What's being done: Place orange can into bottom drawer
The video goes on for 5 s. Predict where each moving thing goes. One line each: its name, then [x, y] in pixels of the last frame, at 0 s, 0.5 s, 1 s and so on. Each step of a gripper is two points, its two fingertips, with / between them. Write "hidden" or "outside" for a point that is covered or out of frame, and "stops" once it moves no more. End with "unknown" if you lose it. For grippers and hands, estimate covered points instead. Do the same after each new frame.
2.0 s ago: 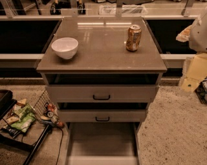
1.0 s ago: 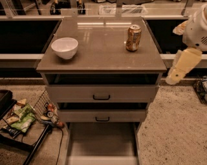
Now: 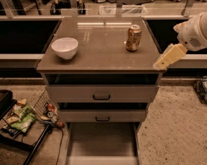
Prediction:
orange can: [134, 38] [134, 38] [134, 38] [134, 38] [134, 38] [134, 38] [134, 38] [134, 37] [136, 35] [140, 32] [144, 33]
robot gripper: [155, 67]/[174, 28] [151, 64]/[173, 30] [147, 62]/[169, 30] [139, 58]/[164, 31] [130, 52]/[154, 32] [124, 47]/[146, 32] [122, 41]/[139, 29] [125, 35]/[135, 28] [128, 32]/[137, 26] [132, 28]/[141, 21] [134, 29]/[143, 21]

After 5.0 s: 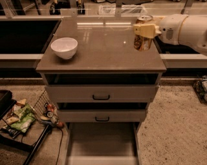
orange can: [144, 33] [144, 49] [142, 71] [140, 87] [138, 95] [135, 106] [132, 129] [127, 136] [125, 139] [115, 138] [104, 138]
robot gripper: [134, 29]/[143, 21] [135, 46]/[145, 37] [134, 70]/[145, 58] [132, 87]/[141, 75] [131, 96]/[139, 83] [129, 108]/[136, 95] [126, 131]/[131, 118] [121, 139]/[126, 126] [119, 141]/[125, 129] [111, 140]/[115, 130] [100, 141]/[104, 131]

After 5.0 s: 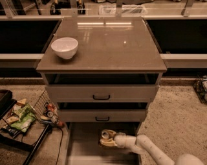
orange can: [104, 138] [102, 140] [100, 142] [97, 147] [96, 148] [97, 150] [98, 152] stops
robot gripper: [100, 141]/[104, 131] [98, 143]/[102, 133] [96, 146]/[99, 135] [93, 151]/[95, 140] [93, 152]/[95, 141] [93, 157]/[96, 137] [94, 163]/[97, 133] [98, 163]/[100, 132] [105, 160]/[108, 129] [109, 159]/[115, 126] [109, 160]/[115, 125]

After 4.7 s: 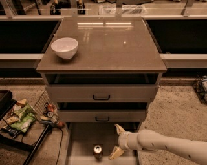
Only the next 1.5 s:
robot gripper: [109, 159]/[115, 124] [110, 161]/[115, 125] [115, 160]/[122, 124] [131, 158]/[137, 119]

